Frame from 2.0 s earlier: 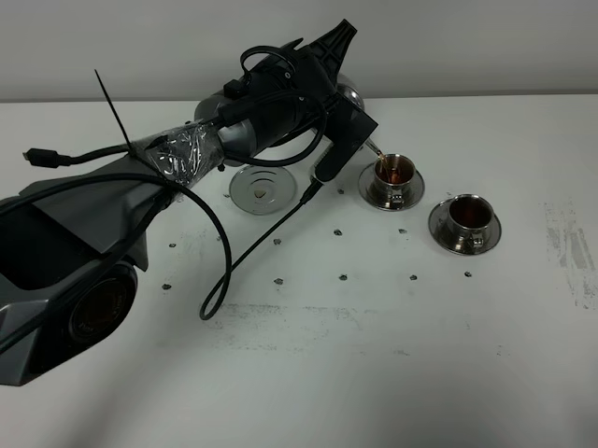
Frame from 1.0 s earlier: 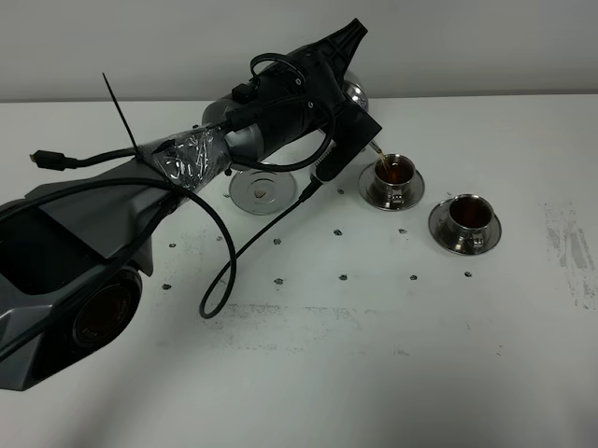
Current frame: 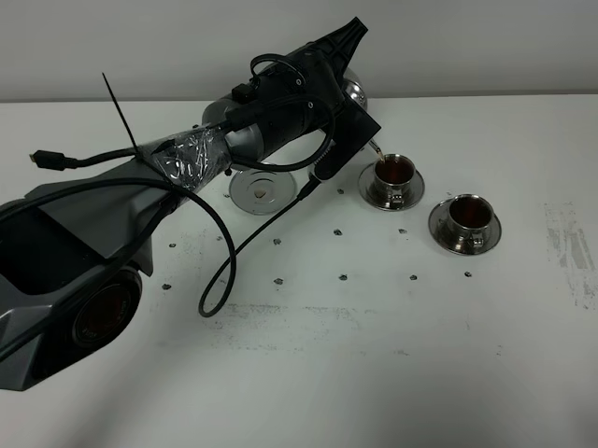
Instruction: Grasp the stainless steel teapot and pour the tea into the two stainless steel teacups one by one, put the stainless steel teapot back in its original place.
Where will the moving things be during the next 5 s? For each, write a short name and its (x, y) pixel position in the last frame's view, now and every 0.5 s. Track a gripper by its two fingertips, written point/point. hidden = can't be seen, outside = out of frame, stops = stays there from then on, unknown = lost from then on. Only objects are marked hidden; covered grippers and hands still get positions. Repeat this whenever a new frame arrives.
stainless steel teapot: (334, 105) (338, 108) (333, 108) (321, 110) (318, 140) (315, 170) (327, 205) (339, 222) (314, 179) (240, 140) (250, 149)
black robot gripper: (306, 82)/(313, 91) (308, 85)/(316, 93) (297, 91)/(305, 100) (278, 108)/(285, 118) (274, 148)/(283, 157) (269, 187)/(280, 197) (283, 227)/(296, 237) (297, 245)/(310, 255) (270, 207)/(284, 216) (205, 172)/(219, 179) (218, 179)/(233, 186)

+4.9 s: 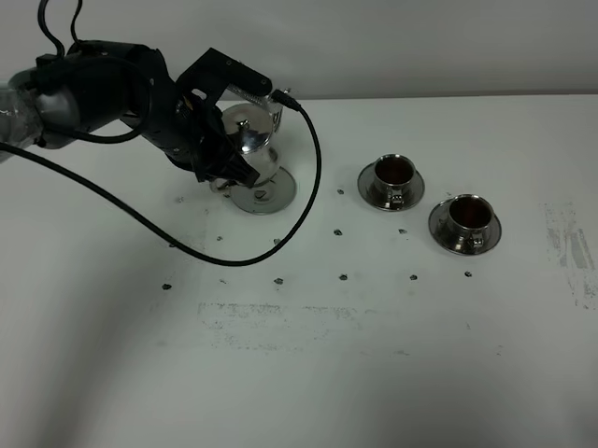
stainless steel teapot: (249, 147) (256, 157) (263, 168) stops
black robot gripper: (217, 177)/(232, 184) (223, 185)/(238, 192) (230, 192)/(245, 200) (228, 192)/(243, 199) (228, 192)/(242, 199) (225, 191)/(247, 200) (220, 184)/(252, 193) (192, 156)/(233, 163) (146, 114)/(195, 119) (112, 84)/(168, 87) outside

